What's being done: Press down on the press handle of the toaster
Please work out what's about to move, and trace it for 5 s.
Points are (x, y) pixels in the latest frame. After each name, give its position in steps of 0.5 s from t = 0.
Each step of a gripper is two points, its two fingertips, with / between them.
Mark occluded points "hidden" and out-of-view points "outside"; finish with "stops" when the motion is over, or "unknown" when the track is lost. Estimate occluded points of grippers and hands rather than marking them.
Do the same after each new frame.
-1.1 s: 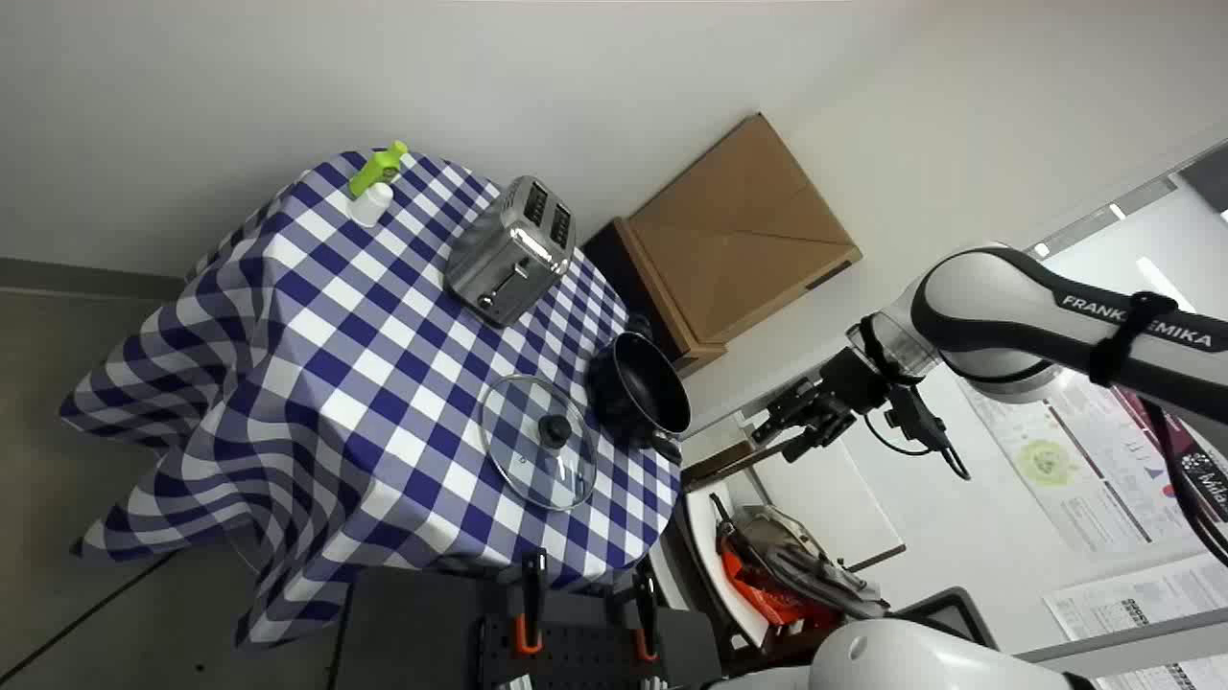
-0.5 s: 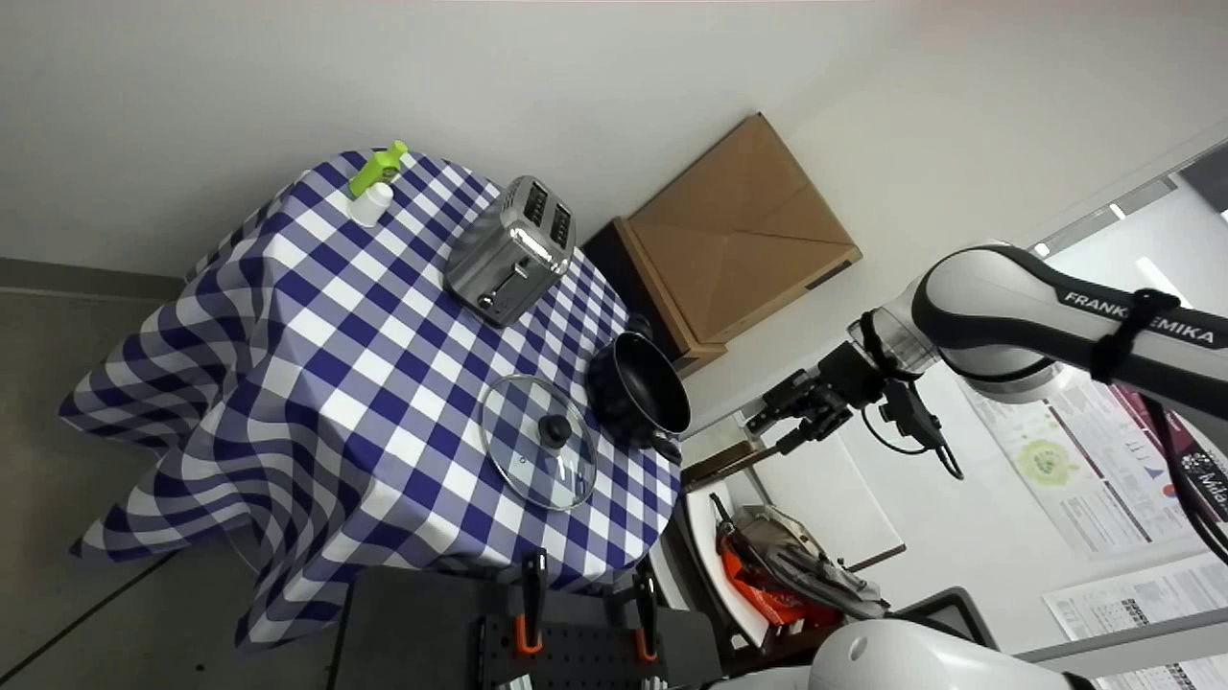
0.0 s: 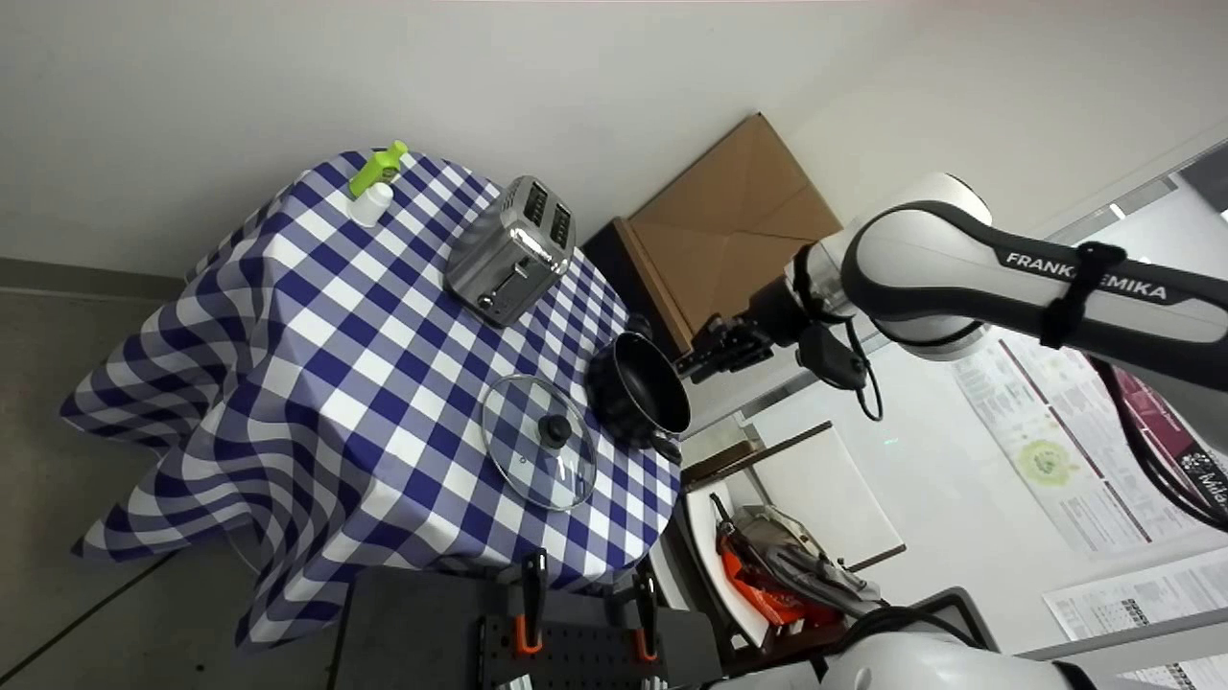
black toaster press handle: (520, 270) (520, 270) (520, 270) (520, 270) (511, 277) (498, 287) stops
gripper: (693, 377)/(678, 371) (610, 305)/(609, 305) (569, 290)/(569, 290) (542, 276)/(542, 276) (526, 269)/(526, 269) (505, 286)/(504, 285) (498, 289)/(498, 288) (495, 300)/(495, 299) (546, 329)/(545, 329) (615, 367)/(596, 353) (674, 383)/(641, 353)

